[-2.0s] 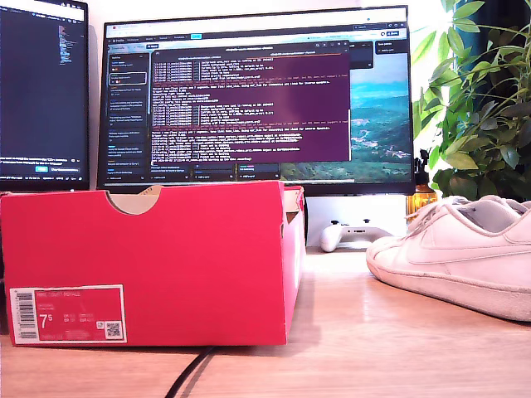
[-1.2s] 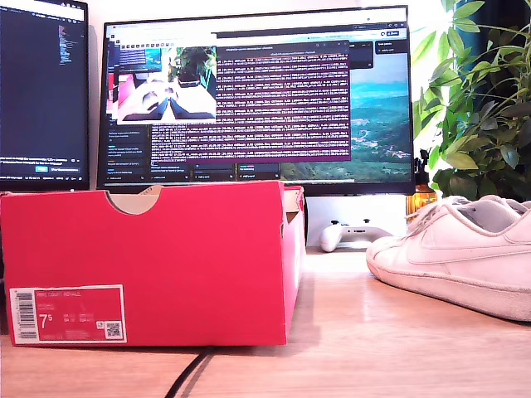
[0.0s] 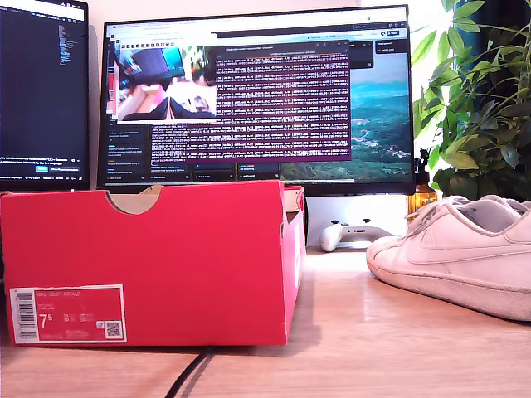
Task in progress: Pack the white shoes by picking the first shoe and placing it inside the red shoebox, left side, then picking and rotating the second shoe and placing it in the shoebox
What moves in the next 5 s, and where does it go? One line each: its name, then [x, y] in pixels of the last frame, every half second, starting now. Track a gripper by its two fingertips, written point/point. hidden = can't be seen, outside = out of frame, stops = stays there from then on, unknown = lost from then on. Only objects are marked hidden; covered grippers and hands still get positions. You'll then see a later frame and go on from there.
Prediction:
white sneaker: [465, 260] [465, 260] [465, 260] [465, 260] [465, 257] [465, 247] [454, 223] [398, 143] [257, 76] [208, 90] [191, 136]
right gripper: outside outside outside outside [475, 226]/[500, 224] [452, 228]/[470, 223] [422, 213]/[435, 206] [360, 129]/[376, 124] [231, 30]/[248, 32] [175, 46]/[193, 48] [161, 99]/[178, 103]

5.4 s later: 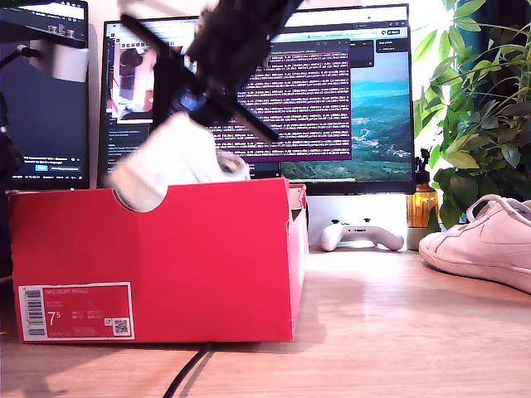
white sneaker: [178, 172] [177, 195] [176, 217] [172, 239] [170, 252] [167, 252] [158, 254] [150, 255] [145, 255] stops
red shoebox: [158, 262] [158, 263] [158, 265] [158, 265] [158, 265] [156, 265] [151, 265] [145, 265] stops
left gripper: [10, 274]/[21, 270] [10, 274]/[21, 270] [10, 274]/[21, 270] [10, 274]/[21, 270] [10, 274]/[21, 270] [9, 272]/[19, 268] [6, 264]/[15, 262] [3, 257]/[11, 256] [1, 255]/[9, 254] [2, 259]/[10, 257] [2, 260]/[10, 258]
right gripper: [149, 143]/[166, 148] [142, 166]/[160, 167] [135, 189]/[154, 187] [131, 175]/[157, 173] [154, 171]/[176, 171] [192, 189]/[199, 189] [188, 210]/[195, 211] [185, 232]/[191, 233] [206, 213]/[212, 214] [263, 134]/[268, 134] [339, 125]/[345, 125]

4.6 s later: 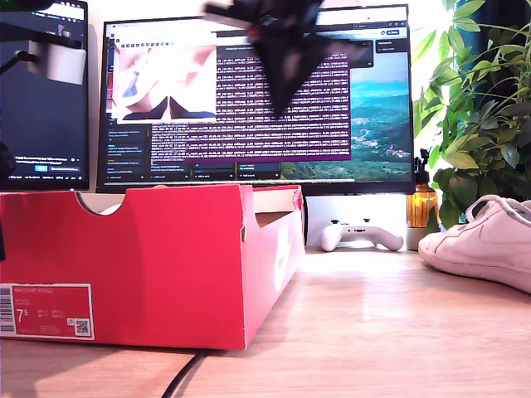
white sneaker: [495, 245] [495, 245] [495, 245] [495, 245] [495, 245] [495, 245] [495, 245] [495, 245] [495, 245] [481, 240] [470, 239]
right gripper: [275, 119]/[280, 119] [355, 127]/[362, 127] [357, 100]/[387, 104] outside outside outside outside outside outside outside outside

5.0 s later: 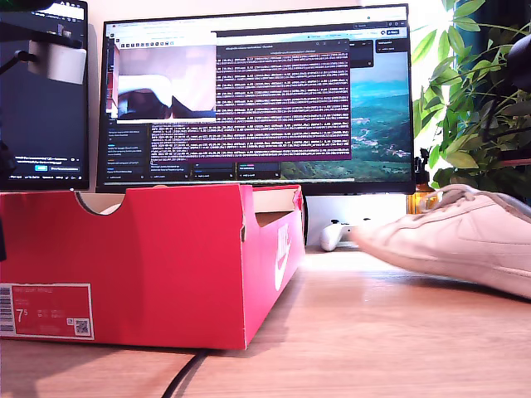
white sneaker: [470, 239] [447, 180] [386, 98] [289, 55] [252, 52] [228, 111] [222, 160] [222, 197] [219, 230] [212, 238] [212, 245]
right gripper: outside outside [465, 78]/[474, 80] [365, 33]/[374, 35] [321, 28]/[328, 30] [291, 73]/[298, 75] [277, 115]/[285, 117] [271, 147]/[278, 149] [262, 172]/[269, 174] [259, 172]/[266, 173] [289, 156]/[295, 156]

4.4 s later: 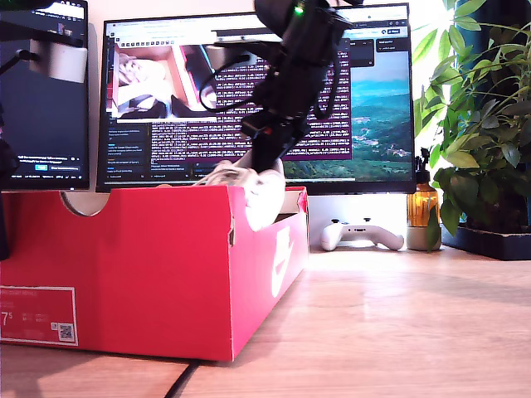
white sneaker: [212, 237] [212, 243] [212, 250] [212, 256] stops
left gripper: [7, 258]/[14, 256] outside outside outside [18, 88]/[23, 83] [36, 100]/[40, 96] [37, 123]/[42, 117] [23, 155]/[28, 151] outside outside outside
right gripper: [253, 175]/[260, 176] [283, 159]/[289, 159] [313, 143]/[319, 143] [344, 127]/[348, 127] [419, 137]/[424, 137] [478, 125]/[483, 125] [501, 154]/[506, 153] outside outside outside outside

